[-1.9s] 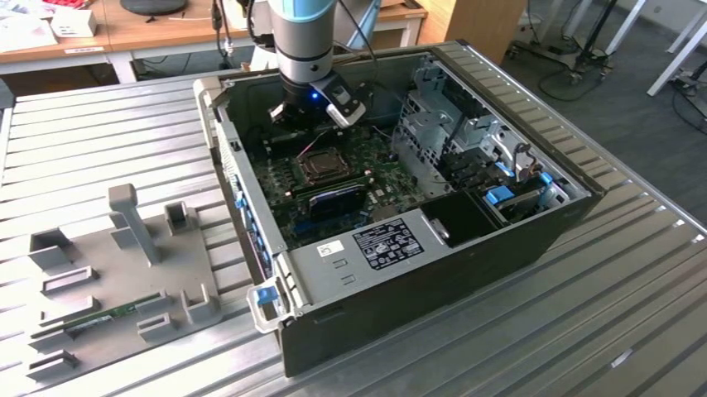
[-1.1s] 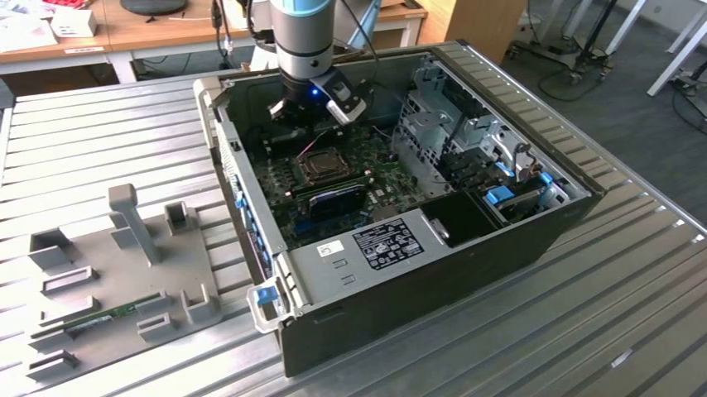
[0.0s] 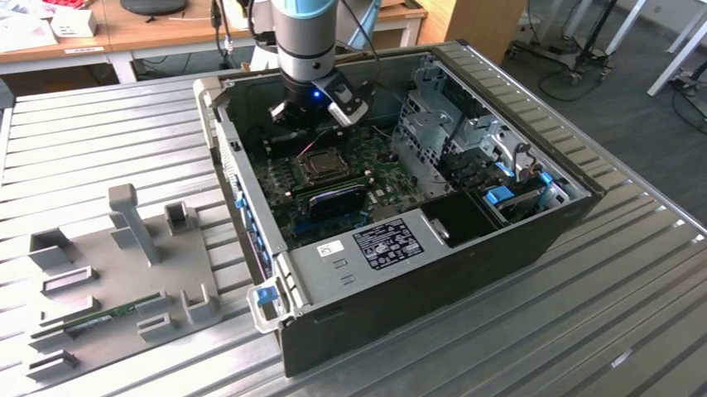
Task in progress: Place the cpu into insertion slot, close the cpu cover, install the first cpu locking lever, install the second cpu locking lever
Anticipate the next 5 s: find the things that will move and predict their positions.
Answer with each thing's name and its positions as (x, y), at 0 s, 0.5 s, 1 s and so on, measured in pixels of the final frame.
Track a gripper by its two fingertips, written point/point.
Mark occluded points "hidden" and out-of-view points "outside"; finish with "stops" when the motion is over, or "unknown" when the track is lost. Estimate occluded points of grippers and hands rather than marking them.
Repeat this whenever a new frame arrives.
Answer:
robot gripper: (310, 136)/(317, 133) (311, 136)/(318, 134) (312, 137)/(318, 135) (312, 138)/(318, 136) (312, 138)/(319, 136) (313, 139)/(319, 137) (313, 141)/(320, 139) (315, 143)/(321, 141) (316, 145)/(323, 143) stops

